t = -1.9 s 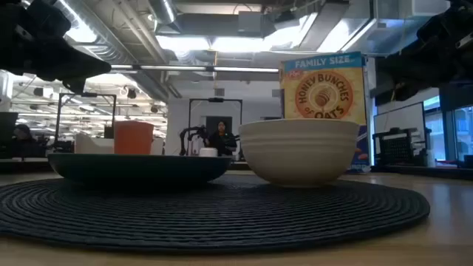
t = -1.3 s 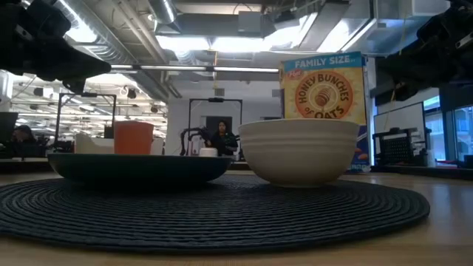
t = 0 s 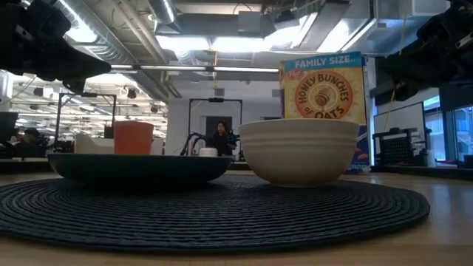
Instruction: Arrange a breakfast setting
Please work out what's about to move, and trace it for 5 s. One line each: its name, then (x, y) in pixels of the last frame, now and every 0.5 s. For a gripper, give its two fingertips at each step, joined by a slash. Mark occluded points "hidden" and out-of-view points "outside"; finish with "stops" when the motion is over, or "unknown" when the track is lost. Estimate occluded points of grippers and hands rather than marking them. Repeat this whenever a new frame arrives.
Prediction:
Honey Bunches of Oats cereal box: (325, 113) (325, 113) (325, 113) (325, 113) (325, 113) (325, 113) (325, 113) (316, 114) (303, 103) (288, 54) (278, 28)
robot's left gripper: (110, 68)/(109, 68) (110, 68)/(109, 68) (111, 61)/(111, 61) (113, 15)/(113, 15) (115, 2)/(115, 2) outside (197, 18)/(203, 6) (199, 37)/(205, 28) (196, 55)/(201, 49) (208, 51)/(211, 43) (220, 32)/(226, 19)
robot's right gripper: (378, 66)/(378, 66) (370, 36)/(370, 36) (370, 41)/(370, 42) (368, 24)/(367, 33) (355, 10)/(362, 22) (369, 39)/(380, 44) (356, 78)/(376, 79) (345, 92)/(354, 96) (335, 92)/(335, 92) (330, 25)/(330, 25) (324, 11)/(324, 11)

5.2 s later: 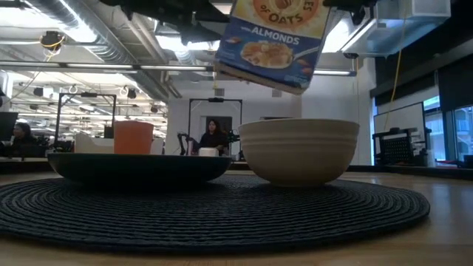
Honey Bunches of Oats cereal box: (276, 27) (282, 27) (284, 26) (281, 21) (266, 23) (236, 34) (230, 51) (231, 65) (240, 70) (234, 74) (229, 76)
robot's left gripper: (224, 36)/(230, 20) (236, 33)/(237, 11) (245, 50)/(250, 30) (255, 54)/(261, 41) (226, 46)/(226, 45) (191, 33)/(191, 33) (183, 40)/(183, 40) (193, 50)/(193, 50) (212, 46)/(211, 47) (217, 44)/(216, 45) (222, 34)/(222, 34)
robot's right gripper: (323, 6)/(323, 6) (322, 6)/(322, 6) outside outside outside outside (332, 3)/(338, 16) (324, 14)/(331, 25) (325, 18)/(331, 29) stops

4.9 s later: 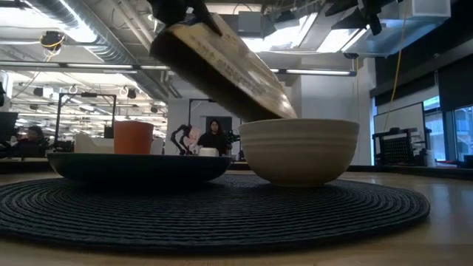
Honey Bunches of Oats cereal box: (228, 77) (234, 71) (235, 67) (235, 67) (236, 68) (236, 63) (236, 63) (238, 66) (240, 71) (241, 80) (243, 80)
robot's left gripper: (222, 34)/(222, 35) (227, 25)/(227, 26) (233, 23)/(233, 24) (235, 21)/(234, 22) (236, 18)/(235, 18) (237, 14)/(236, 14) (236, 15)/(236, 15) (235, 19)/(235, 19) (229, 32)/(229, 32) (216, 56)/(215, 56) (214, 60)/(214, 61)

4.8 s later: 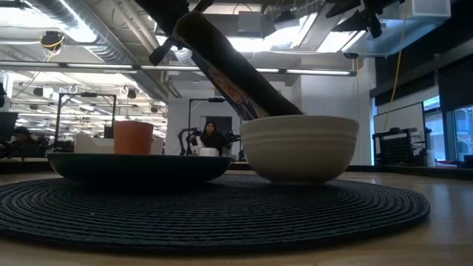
Honey Bunches of Oats cereal box: (240, 81) (246, 79) (248, 57) (248, 34) (249, 11) (256, 9) (267, 21) (278, 33) (320, 79) (344, 107) (343, 106)
robot's left gripper: (215, 58)/(215, 59) (214, 60)/(214, 61) (207, 54)/(206, 55) (200, 52)/(199, 53) (212, 27)/(211, 27) (235, 20)/(235, 20) (243, 38)/(243, 38) (240, 47)/(242, 42) (207, 62)/(213, 52) stops
robot's right gripper: (326, 20)/(332, 32) (326, 20)/(332, 32) (326, 19)/(332, 32) (323, 8)/(328, 22) outside outside outside (301, 15)/(301, 16) (339, 69)/(339, 69) (352, 88)/(352, 89) (350, 73)/(359, 74)

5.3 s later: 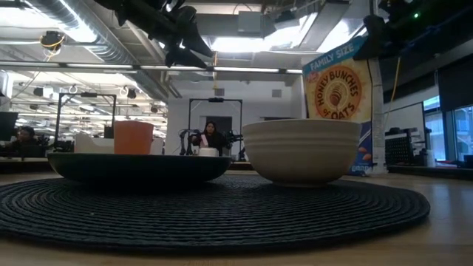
robot's left gripper: (207, 66)/(213, 56) (207, 65)/(213, 55) (207, 65)/(213, 56) (163, 94)/(173, 90) (144, 120)/(151, 118) (151, 109)/(156, 106) (194, 20)/(195, 13) outside outside outside outside
robot's right gripper: (353, 59)/(364, 62) (354, 36)/(364, 40) (355, 29)/(365, 33) (348, 9)/(357, 15) (337, 7)/(346, 13) outside/(335, 3) outside outside outside outside outside

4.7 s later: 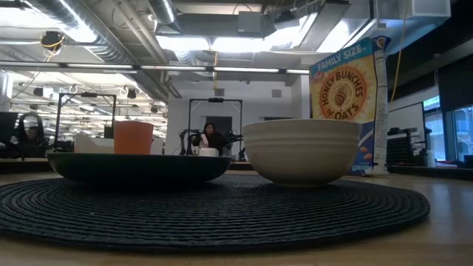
brown donut: hidden hidden hidden hidden hidden hidden hidden (186, 35) (139, 112) hidden hidden
robot's left gripper: outside outside outside outside outside outside outside outside (130, 106)/(127, 108) (113, 118)/(97, 123) (137, 69)/(138, 69)

